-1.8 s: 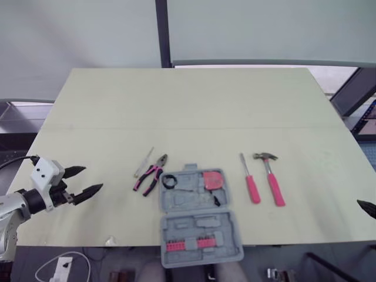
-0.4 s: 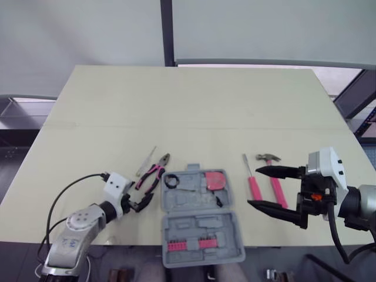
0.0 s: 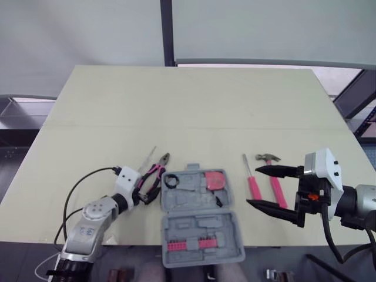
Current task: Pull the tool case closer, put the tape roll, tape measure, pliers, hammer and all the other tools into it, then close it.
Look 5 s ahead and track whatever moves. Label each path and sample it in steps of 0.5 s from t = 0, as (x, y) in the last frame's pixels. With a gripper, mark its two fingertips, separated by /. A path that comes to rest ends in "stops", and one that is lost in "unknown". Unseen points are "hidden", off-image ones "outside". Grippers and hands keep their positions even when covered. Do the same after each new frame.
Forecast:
pink and black pliers: (153, 174) (154, 173) (140, 187) (140, 189) (140, 189) (146, 187) (173, 177) (192, 172) (200, 173) (199, 173) (197, 181)
left gripper: (144, 178)/(160, 188) (149, 173)/(162, 179) (135, 189)/(146, 196) (137, 184)/(151, 193) (140, 183)/(152, 192) (146, 183)/(153, 190) (173, 171)/(175, 185) (192, 165)/(193, 181) (201, 165)/(201, 181) (201, 165)/(201, 181) (184, 170)/(182, 192)
right gripper: (255, 170)/(246, 200) (257, 167)/(247, 197) (257, 166)/(247, 196) (254, 165)/(244, 195) (252, 164)/(242, 194) (247, 165)/(240, 196) (229, 162)/(227, 195) (214, 161)/(214, 191) (207, 162)/(207, 183) (205, 169)/(204, 178) (204, 178)/(204, 185)

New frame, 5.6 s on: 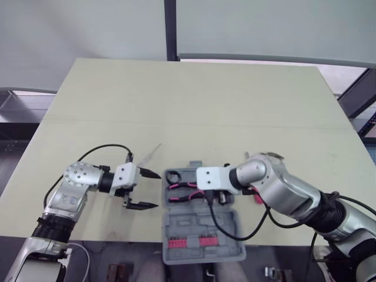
left gripper: (162, 178)/(159, 206) (161, 178)/(158, 205) (160, 177)/(158, 204) (161, 177)/(158, 204) (162, 176)/(159, 203) (163, 175)/(160, 202) (163, 173)/(161, 201) (164, 171)/(161, 199) (149, 171)/(149, 197) (108, 173)/(117, 194) (67, 174)/(84, 191)
right gripper: (203, 189)/(203, 195) (203, 189)/(203, 195) (204, 191)/(204, 197) (200, 189)/(200, 195) (197, 186)/(198, 191) (194, 184)/(195, 187) (193, 184)/(194, 186) (193, 187)/(194, 189) (221, 189)/(220, 195) (292, 191)/(284, 204) (362, 193)/(348, 214)

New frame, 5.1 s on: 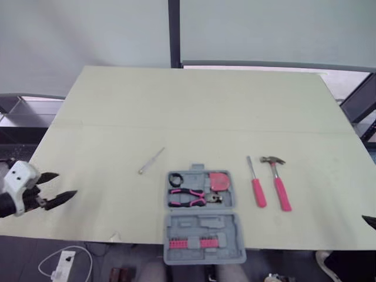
pink and black pliers: (194, 198) (190, 198) (187, 197) (191, 197) (193, 196) (194, 196) (196, 195) (197, 187) (196, 175) stops
grey tool case: (202, 217) (199, 216) (196, 216) (199, 216) (201, 216) (201, 215) (204, 214) (205, 205) (203, 191) (200, 190) (200, 190)
clear tester screwdriver: (150, 162) (144, 162) (140, 163) (145, 161) (148, 160) stops
pink-handled screwdriver: (256, 182) (251, 178) (247, 176) (251, 177) stops
pink-handled hammer: (278, 183) (272, 178) (269, 175) (273, 178) (277, 180) stops
left gripper: (59, 175)/(78, 191) (69, 174)/(84, 192) (81, 174)/(93, 195) (115, 183)/(118, 210) (144, 195)/(143, 220) (158, 204)/(156, 220) (166, 205)/(166, 213) (172, 199)/(172, 201) (173, 186)/(172, 188) (172, 183)/(171, 185) (172, 183)/(171, 184)
right gripper: (375, 194)/(361, 216) (375, 194)/(359, 217) (372, 189)/(351, 212) (326, 183)/(314, 208) (279, 188)/(275, 211) (252, 198)/(252, 214) (241, 202)/(240, 209) (232, 195)/(233, 198) (229, 183)/(229, 186) stops

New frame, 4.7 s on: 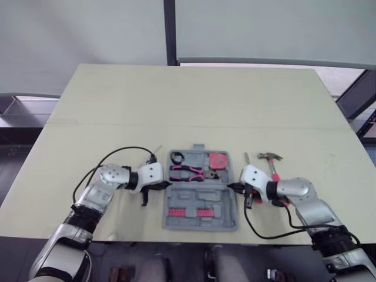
clear tester screwdriver: (148, 160) (148, 160) (148, 160) (148, 160) (148, 160) (148, 160) (148, 160) (148, 159) (150, 156) (152, 154) (155, 153)
pink-handled screwdriver: (254, 178) (254, 178) (254, 178) (255, 178) (257, 178) (259, 178) (259, 179) (259, 179) (260, 179) (262, 180) (265, 180)
left gripper: (172, 183)/(171, 185) (172, 182)/(171, 184) (172, 182)/(171, 183) (163, 180)/(163, 182) (122, 176)/(128, 181) (64, 171)/(81, 181) (83, 163)/(101, 174) (119, 155)/(135, 165) (141, 153)/(150, 160) (147, 152)/(155, 159) (153, 152)/(158, 157)
right gripper: (227, 184)/(227, 187) (227, 184)/(227, 187) (227, 184)/(227, 187) (239, 186)/(239, 188) (290, 188)/(289, 196) (362, 189)/(359, 207) (348, 170)/(335, 191) (302, 151)/(281, 173) (230, 149)/(217, 179) (229, 151)/(216, 178) (229, 153)/(216, 181)

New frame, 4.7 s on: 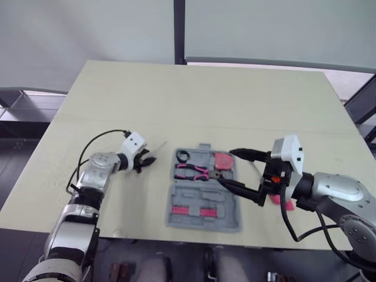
clear tester screwdriver: (152, 153) (156, 153) (154, 156) (186, 178) (197, 186) (200, 189) (201, 191) stops
left gripper: (149, 151)/(157, 158) (156, 153)/(158, 156) (161, 154)/(162, 157) (186, 178)/(187, 181) (195, 185)/(196, 188) (198, 187)/(199, 190) (200, 175)/(201, 186) (201, 176)/(202, 187) (204, 185)/(205, 187) (204, 189)/(204, 191) (186, 186)/(189, 190)
right gripper: (229, 152)/(216, 179) (230, 155)/(217, 182) (249, 174)/(237, 200) (255, 184)/(242, 209) (257, 187)/(243, 212) (258, 188)/(244, 213) (259, 190)/(245, 214) (260, 190)/(246, 214) (261, 189)/(246, 213) (263, 190)/(249, 213) (282, 191)/(266, 211)

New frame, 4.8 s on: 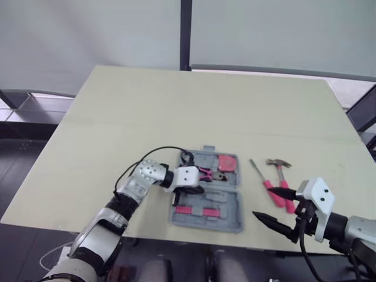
pink and black pliers: (201, 173) (201, 173) (201, 173) (201, 173) (201, 173) (201, 173) (201, 173) (199, 172) (193, 171) stops
grey tool case: (206, 190) (206, 190) (206, 190) (206, 190) (206, 190) (206, 190) (206, 190) (205, 189) (199, 187) stops
clear tester screwdriver: (200, 192) (200, 192) (200, 192) (200, 192) (200, 192) (200, 192) (200, 192) (199, 192) (193, 189) stops
pink-handled screwdriver: (267, 182) (267, 182) (267, 182) (267, 182) (267, 182) (267, 182) (267, 182) (265, 180) (259, 175) stops
pink-handled hammer: (284, 184) (284, 184) (284, 184) (284, 184) (284, 184) (285, 183) (286, 183) (297, 190) (309, 208) (309, 218) (305, 217)
left gripper: (204, 189)/(204, 192) (160, 182)/(166, 188) (116, 174)/(127, 184) (97, 165)/(111, 181) (166, 145)/(169, 175) (186, 133)/(186, 168) (193, 141)/(193, 177) (195, 141)/(193, 177) (194, 143)/(193, 178) stops
right gripper: (267, 189)/(252, 211) (304, 193)/(286, 211) (341, 196)/(320, 211) (357, 191)/(332, 203) (296, 160)/(275, 167) (287, 165)/(276, 166) (286, 173)/(276, 172) (293, 179)/(287, 182) (304, 195)/(298, 200) (306, 203)/(299, 207) (314, 196)/(300, 202)

